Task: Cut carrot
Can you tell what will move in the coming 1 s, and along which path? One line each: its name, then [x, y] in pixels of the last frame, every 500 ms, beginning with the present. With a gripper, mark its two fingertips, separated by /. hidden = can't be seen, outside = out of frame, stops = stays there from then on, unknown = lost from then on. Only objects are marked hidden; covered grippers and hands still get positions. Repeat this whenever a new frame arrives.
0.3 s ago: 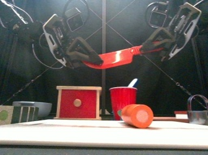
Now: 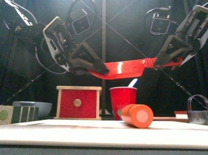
red plastic knife: [132, 68] [141, 85] [143, 89]
left gripper: [108, 72]/[105, 73] [119, 91]/[114, 91] [120, 95]/[116, 95]
right gripper: [155, 65]/[155, 67] [170, 82]/[168, 84] [172, 87]/[170, 89]

